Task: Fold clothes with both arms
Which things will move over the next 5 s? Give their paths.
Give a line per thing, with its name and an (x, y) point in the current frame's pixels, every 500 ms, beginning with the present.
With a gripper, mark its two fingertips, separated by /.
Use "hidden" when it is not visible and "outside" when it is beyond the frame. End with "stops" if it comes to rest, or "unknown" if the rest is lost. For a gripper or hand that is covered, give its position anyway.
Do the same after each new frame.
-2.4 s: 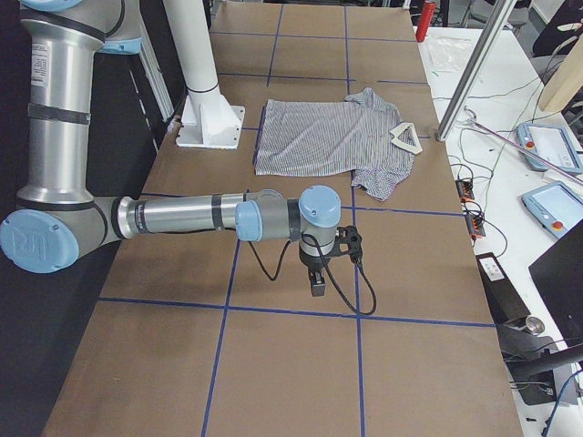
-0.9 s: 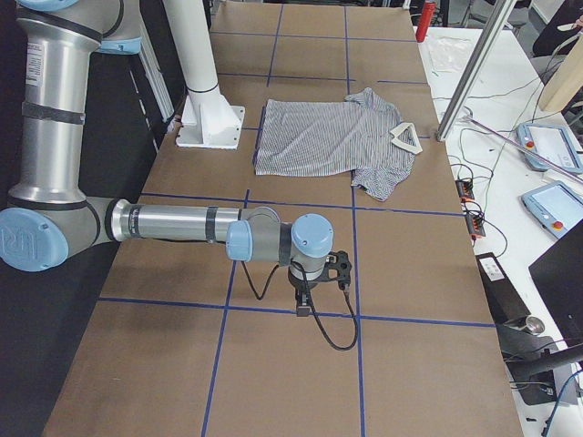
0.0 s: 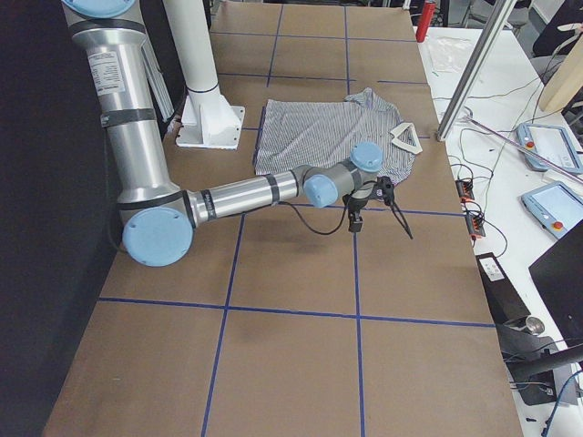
robot's left gripper: outside outside outside outside outside outside outside outside outside (350, 18)/(348, 24) (364, 54)/(369, 60)
robot's right gripper: (347, 207)/(351, 230) (377, 178)/(375, 197) (387, 188)/(382, 203) (385, 192)/(381, 205) (383, 195)/(383, 196) (379, 160)/(379, 161) (381, 150)/(381, 150) (387, 151)/(387, 152) (390, 126)/(383, 140) (374, 119)/(366, 139) (363, 125)/(354, 146)

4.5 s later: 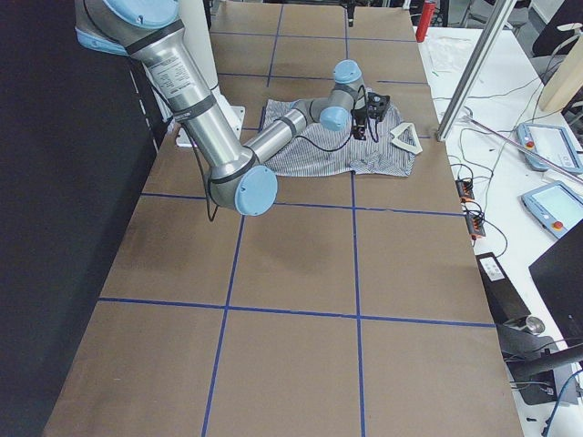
robot's left gripper: (352, 22)/(351, 28) (365, 57)/(370, 64) (367, 82)/(372, 88) (369, 86)/(373, 92) (368, 88)/(371, 93) (368, 89)/(371, 93) (371, 90)/(371, 91) (371, 88)/(371, 88) (370, 101)/(370, 101) (377, 108)/(377, 108) (376, 111)/(376, 112)
robot's right gripper: (372, 120)/(364, 139) (363, 126)/(354, 146) (361, 132)/(352, 152) (360, 133)/(351, 153) (360, 131)/(351, 151) (360, 130)/(351, 150) (360, 130)/(351, 150) (359, 130)/(351, 150) (358, 132)/(349, 152) stops

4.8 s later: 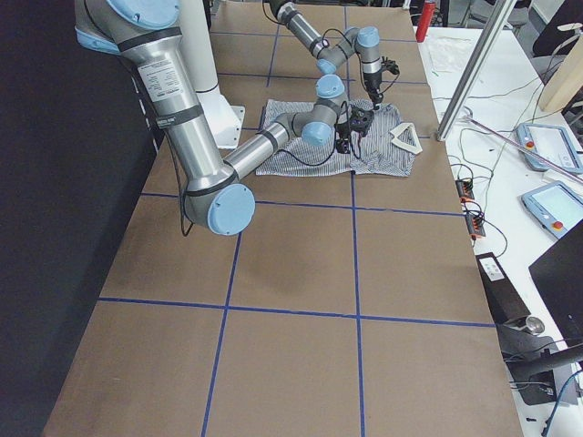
robot's left gripper: (377, 111)/(377, 111) (364, 108)/(367, 112) (339, 96)/(342, 99) (335, 94)/(338, 96) (333, 94)/(336, 97) (333, 95)/(336, 98) (327, 92)/(331, 95) (286, 92)/(290, 95) (268, 97)/(272, 101) stops
robot's right gripper: (357, 133)/(348, 153) (342, 132)/(332, 151) (294, 136)/(281, 152) (269, 155)/(255, 168) (266, 167)/(254, 177) (263, 170)/(258, 174) (262, 167)/(262, 167) stops

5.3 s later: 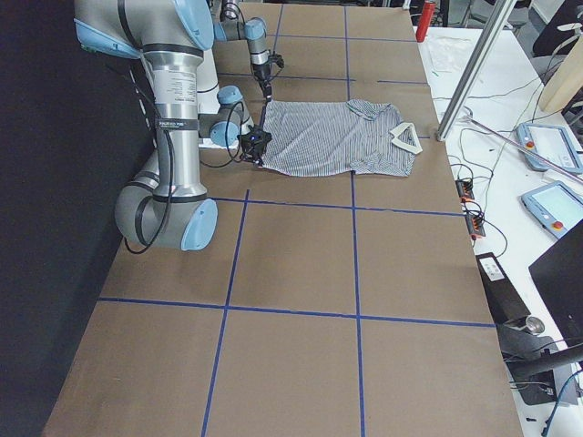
striped polo shirt: (337, 138) (336, 138) (334, 137) (333, 137) (332, 137) (332, 137) (339, 137) (348, 137) (352, 137) stops
robot's left gripper: (267, 99)/(270, 104) (269, 101)/(271, 105) (270, 101)/(270, 101) (263, 91)/(263, 91) (250, 84)/(250, 84) (275, 80)/(275, 80) (320, 82)/(320, 82) (349, 86)/(349, 87) (360, 90)/(360, 90) (363, 94)/(363, 94) (364, 93)/(364, 93)
robot's right gripper: (262, 165)/(261, 165) (262, 165)/(261, 166) (262, 165)/(261, 166) (252, 167)/(252, 167) (244, 159)/(243, 159) (272, 144)/(272, 145) (325, 150)/(324, 150) (363, 162)/(363, 163) (374, 165)/(374, 165) (378, 169)/(377, 170) (380, 168)/(380, 168)

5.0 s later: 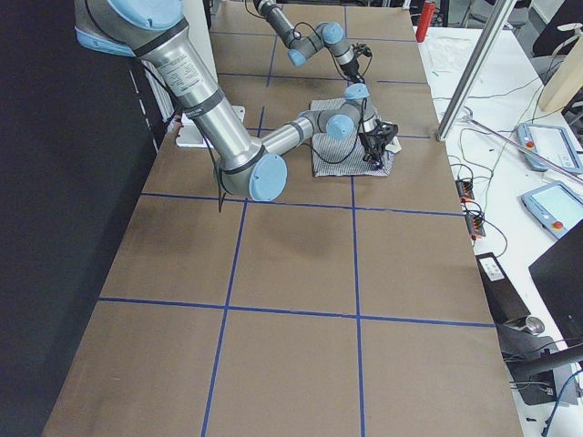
striped polo shirt: (353, 137) (353, 137) (353, 138) (353, 138) (353, 138) (353, 138) (353, 138) (353, 138) (353, 138) (348, 139) (325, 144)
robot's right gripper: (380, 168)/(380, 168) (382, 168)/(381, 168) (381, 167)/(380, 169) (374, 160)/(370, 166) (348, 163)/(340, 171) (332, 164)/(322, 173) (326, 167)/(316, 176) (325, 169)/(315, 177) (321, 174)/(320, 175) (310, 167)/(310, 167) (263, 162)/(262, 162)

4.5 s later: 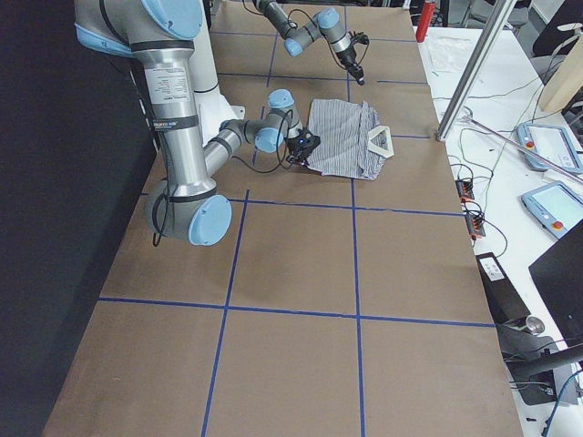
striped polo shirt: (348, 139) (323, 145) (297, 151) (276, 156) (276, 156) (276, 156) (276, 156) (276, 156) (276, 155) (277, 155) (299, 142)
robot's left gripper: (361, 85)/(363, 86) (357, 85)/(359, 86) (341, 87)/(344, 88) (318, 92)/(323, 94) (300, 104)/(304, 108) (291, 106)/(294, 112) (284, 109)/(287, 115) (286, 110)/(288, 115) (287, 112)/(288, 113) (289, 109)/(289, 109) (319, 94)/(319, 94)
robot's right gripper: (306, 166)/(306, 167) (258, 161)/(257, 162) (219, 157)/(218, 157) (221, 150)/(209, 160) (259, 136)/(242, 149) (275, 132)/(259, 146) (278, 132)/(263, 145) stops

